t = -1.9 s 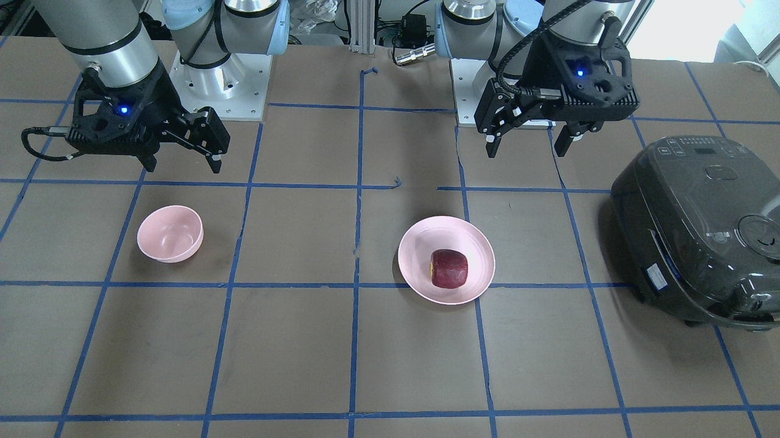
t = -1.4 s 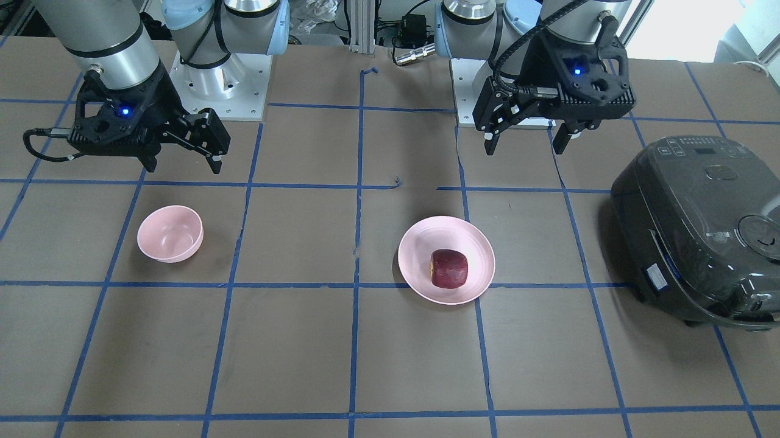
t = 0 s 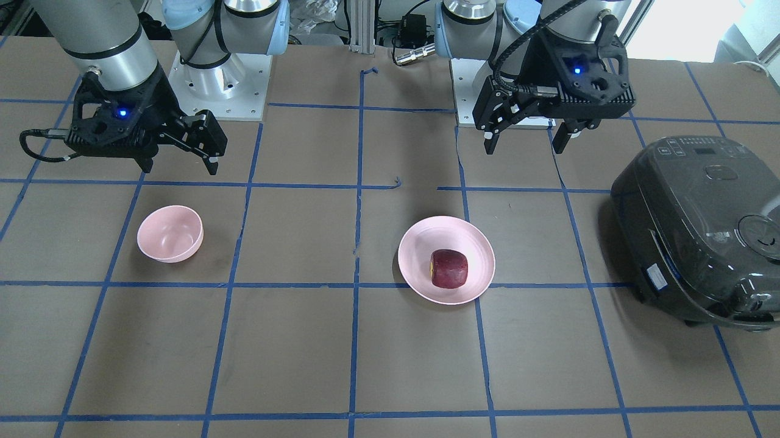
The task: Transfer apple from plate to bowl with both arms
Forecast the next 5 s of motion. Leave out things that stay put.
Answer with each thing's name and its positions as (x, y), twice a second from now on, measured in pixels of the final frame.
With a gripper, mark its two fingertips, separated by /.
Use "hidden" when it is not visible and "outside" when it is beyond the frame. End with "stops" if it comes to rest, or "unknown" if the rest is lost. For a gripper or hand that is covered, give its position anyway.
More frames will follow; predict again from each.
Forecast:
small pink bowl: (169, 234) (169, 234) (169, 234) (169, 234) (169, 234) (169, 234) (169, 234) (179, 235) (188, 236) (226, 231) (269, 226)
robot's left gripper: (553, 149)/(491, 151) (552, 149)/(490, 151) (552, 154)/(490, 155) (533, 192)/(474, 195) (504, 231)/(453, 234) (483, 253)/(438, 255) (477, 264)/(433, 266) (473, 267)/(431, 269) (472, 270)/(430, 271) (471, 270)/(429, 272) (466, 272)/(434, 272)
robot's right gripper: (213, 170)/(153, 169) (208, 172)/(148, 169) (207, 173)/(147, 170) (161, 192)/(103, 183) (132, 219)/(83, 208) (165, 226)/(121, 220) (174, 228)/(132, 222) (162, 229)/(151, 227) (165, 234)/(162, 233) (213, 235)/(211, 235) (254, 228)/(252, 228)

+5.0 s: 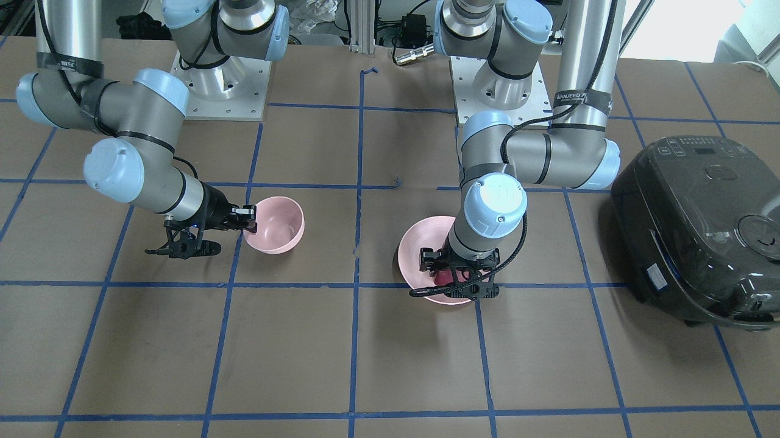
red apple: (448, 270) (459, 269) (448, 263) (402, 245) (355, 228) (324, 223) (304, 225) (283, 227) stops
robot's left gripper: (466, 272)/(434, 272) (479, 272)/(444, 272) (482, 271)/(446, 270) (457, 260)/(420, 259) (384, 235)/(345, 236) (318, 219)/(280, 219) (305, 223)/(270, 224) (300, 226)/(264, 226) (302, 221)/(255, 221) (360, 213)/(310, 214) (467, 186)/(414, 189)
robot's right gripper: (255, 227)/(253, 228) (270, 222)/(268, 222) (261, 222)/(257, 222) (238, 217)/(199, 218) (179, 218)/(122, 216) (146, 208)/(84, 202) (126, 206)/(63, 198) (124, 206)/(61, 198) (122, 203)/(59, 195) (126, 192)/(62, 184) (173, 174)/(109, 172)

